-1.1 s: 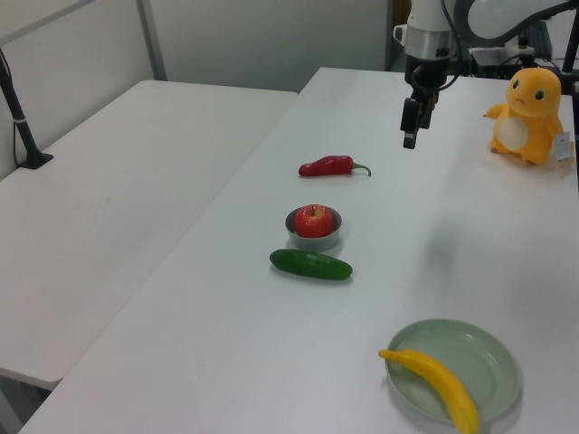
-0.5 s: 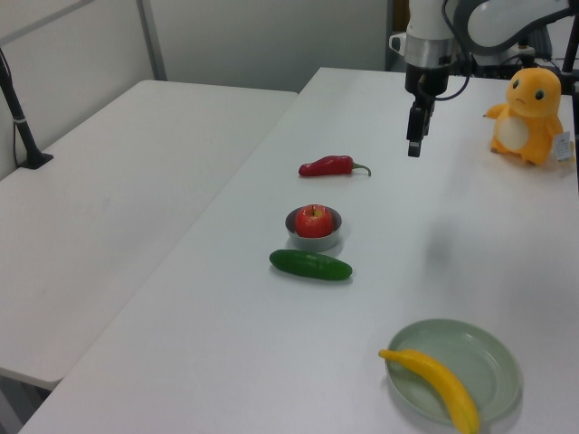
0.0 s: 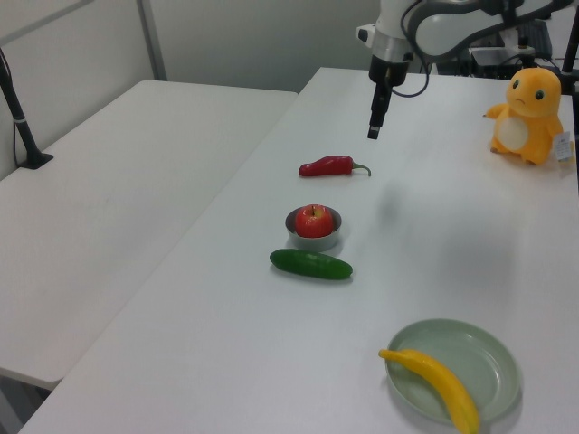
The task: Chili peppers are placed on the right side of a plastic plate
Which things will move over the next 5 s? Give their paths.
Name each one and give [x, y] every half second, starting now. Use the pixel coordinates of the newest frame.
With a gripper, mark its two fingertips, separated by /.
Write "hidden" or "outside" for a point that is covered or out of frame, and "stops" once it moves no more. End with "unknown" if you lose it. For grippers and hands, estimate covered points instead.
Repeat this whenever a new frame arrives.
red chili pepper: [331, 166] [331, 166] [331, 166] [331, 165] [328, 154] [330, 138] [353, 144] [386, 197] [439, 266] [460, 295] [462, 308]
gripper: [378, 118]/[373, 138] [350, 132]/[346, 155] [343, 141]/[341, 165] [342, 153]/[343, 176] [341, 159]/[341, 171] [339, 130]/[337, 140] [366, 140]/[365, 149] [403, 197]/[397, 207] [465, 274]/[463, 288] [480, 281]/[479, 304] [478, 268]/[476, 304]

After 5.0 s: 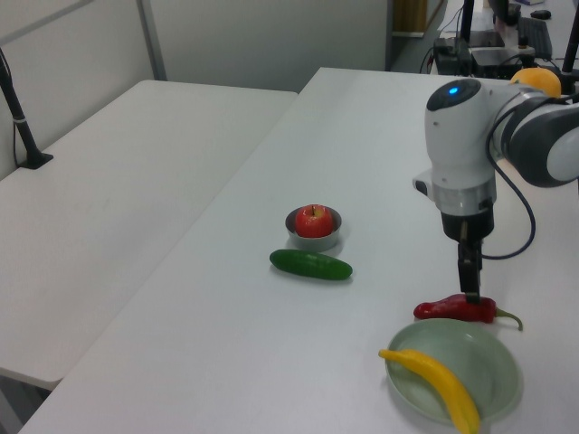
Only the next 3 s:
gripper: [476, 267]/[474, 301] [430, 178]/[419, 203] [424, 122]/[406, 140] [428, 103]/[410, 119] [426, 112]/[408, 127] [425, 113]/[407, 129] [424, 117]/[407, 133]

